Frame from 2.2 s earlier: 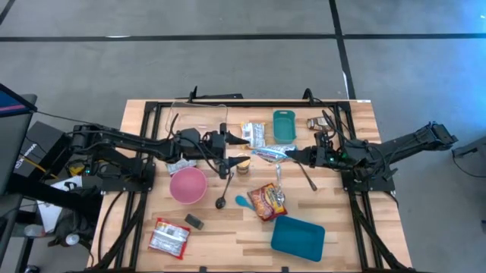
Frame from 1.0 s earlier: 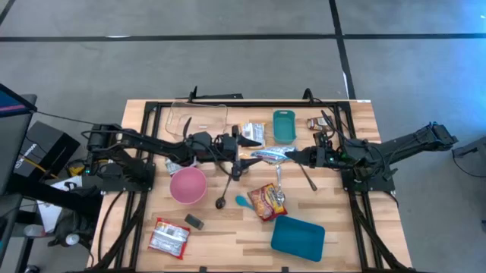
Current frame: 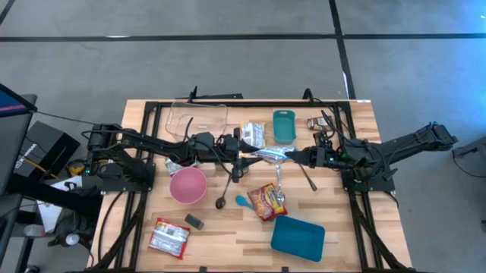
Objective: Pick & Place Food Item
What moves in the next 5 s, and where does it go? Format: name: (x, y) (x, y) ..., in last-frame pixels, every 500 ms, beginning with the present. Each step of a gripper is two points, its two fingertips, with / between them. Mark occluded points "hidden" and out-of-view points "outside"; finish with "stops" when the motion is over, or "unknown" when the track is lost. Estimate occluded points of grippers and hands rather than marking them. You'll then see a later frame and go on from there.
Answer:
blue snack bag: (273, 153) (274, 153) (274, 153) (258, 150) (240, 134) (225, 122) (212, 116) (198, 110) (190, 108) (185, 109) (180, 110)
robot's left gripper: (263, 152)/(263, 159) (263, 155)/(263, 156) (263, 156)/(263, 156) (254, 143)/(254, 143) (234, 122)/(234, 122) (209, 100)/(209, 100) (197, 95)/(197, 95) (189, 103)/(189, 103) (178, 104)/(178, 104) (172, 105)/(172, 105) (171, 111)/(171, 111)
robot's right gripper: (285, 154)/(285, 154) (285, 154)/(285, 154) (286, 153)/(286, 153) (295, 153)/(293, 154) (295, 157)/(293, 157) stops

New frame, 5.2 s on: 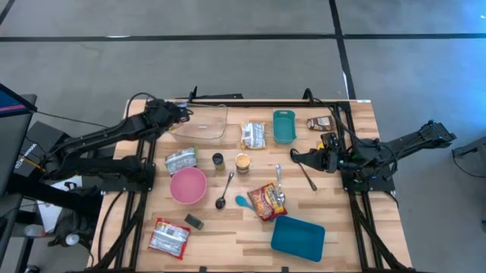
blue snack bag: (178, 111) (178, 111) (178, 112) (178, 114) (178, 117) (182, 124) (195, 127) stops
robot's left gripper: (173, 111)/(173, 111) (173, 108)/(173, 108) (173, 114)/(173, 114) (173, 114)/(174, 114) (171, 114)/(176, 112) (166, 110)/(173, 107) (177, 109)/(183, 108) (199, 110)/(201, 111) (207, 127)/(207, 129) (209, 136)/(208, 138) (209, 136)/(208, 138)
robot's right gripper: (294, 158)/(293, 158) (294, 158)/(293, 158) (294, 159)/(292, 158) (294, 159)/(292, 158) (294, 159)/(292, 158) (294, 159)/(292, 158) (294, 159)/(292, 158) (294, 159)/(292, 158) (293, 156)/(291, 156) (291, 147)/(290, 147) (289, 147)/(289, 147)

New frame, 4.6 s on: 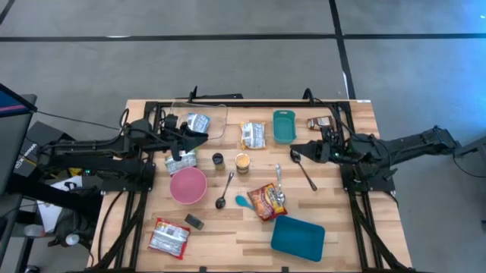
robot's right gripper: (291, 146)/(290, 146) (288, 148)/(288, 148) (305, 144)/(306, 144) (324, 141)/(327, 140) (323, 142)/(326, 142) (324, 146)/(327, 145) (323, 146)/(328, 144) (318, 147)/(331, 144) (317, 148)/(330, 145) (315, 152)/(327, 149) (314, 154)/(326, 152)

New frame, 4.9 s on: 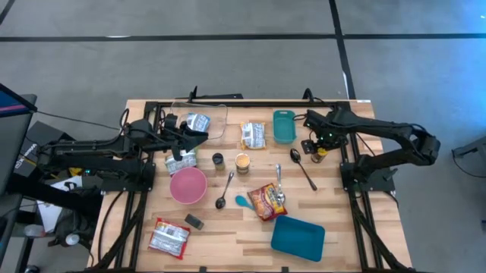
spice jar with yellow lid: (320, 154) (320, 154) (320, 154) (320, 154) (320, 154) (320, 154) (320, 153) (320, 150) (318, 149) (310, 151) (301, 152)
robot's right gripper: (313, 153)/(325, 151) (313, 154)/(325, 151) (313, 154)/(325, 151) (314, 157)/(325, 154) (314, 156)/(323, 154) (315, 156)/(323, 154) (315, 156)/(323, 154) (315, 156)/(323, 154) (315, 148)/(323, 145) (302, 141)/(310, 137) (299, 153)/(305, 147)

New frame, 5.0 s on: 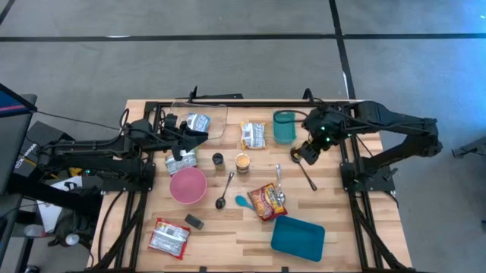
spice jar with yellow lid: (301, 152) (301, 176) (296, 200) (290, 214) hidden hidden hidden hidden hidden hidden hidden
robot's right gripper: (299, 153)/(305, 147) (304, 177)/(309, 170) (297, 208)/(301, 198) (292, 224)/(296, 214) (287, 231)/(290, 221) (284, 234)/(287, 223) (284, 235)/(287, 223) (284, 235)/(287, 221) (285, 234)/(288, 220) stops

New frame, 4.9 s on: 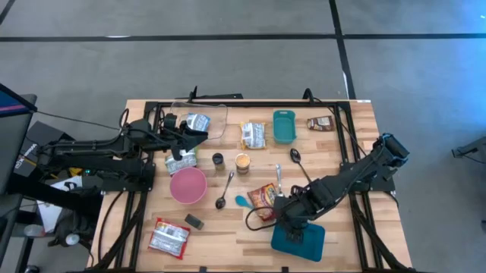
robot's left gripper: (208, 134)/(208, 137) (208, 133)/(208, 136) (209, 133)/(208, 136) (209, 133)/(208, 136) (209, 136)/(208, 139) (209, 142)/(208, 146) (209, 149)/(208, 153) stops
robot's right gripper: (288, 229)/(290, 214) (287, 234)/(288, 219) (286, 232)/(288, 217) (286, 211)/(289, 198) (282, 166)/(288, 158) (286, 138)/(293, 132) (294, 138)/(302, 134) (302, 153)/(309, 149) (305, 161)/(311, 158) (302, 163)/(306, 161) (298, 167)/(303, 165)

